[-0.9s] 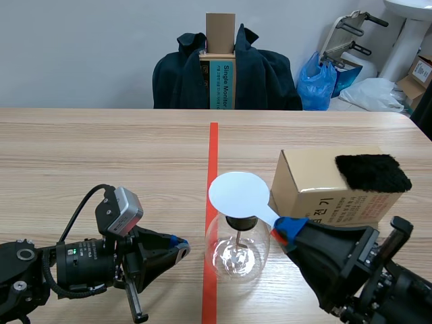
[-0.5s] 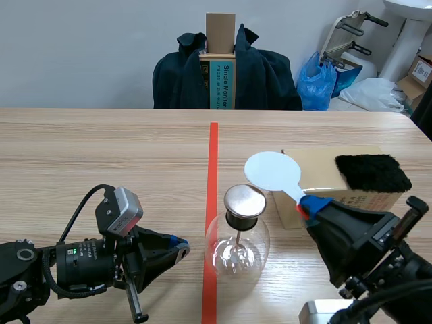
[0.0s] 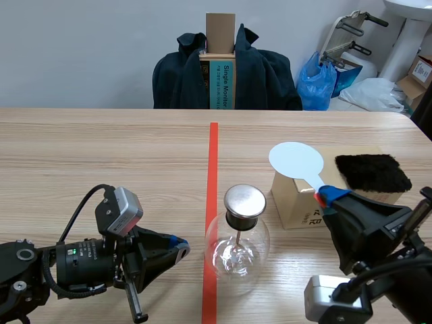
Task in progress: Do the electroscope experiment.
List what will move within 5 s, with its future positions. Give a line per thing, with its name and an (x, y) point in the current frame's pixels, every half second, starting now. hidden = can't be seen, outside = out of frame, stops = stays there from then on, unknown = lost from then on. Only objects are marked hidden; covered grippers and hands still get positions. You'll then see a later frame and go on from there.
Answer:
white round paddle with red-taped handle: (300, 167) (258, 190) (242, 201) (244, 200) (283, 184) (323, 167) (328, 169) (325, 176) (321, 182) stops
robot's left gripper: (187, 247) (187, 247) (187, 247) (187, 247) (187, 247) (187, 247) (187, 246) (187, 246) (182, 243) (90, 221) (55, 239)
robot's right gripper: (326, 204) (294, 227) (283, 241) (283, 240) (331, 198) (349, 196) (338, 207) (334, 212) (362, 237) outside outside

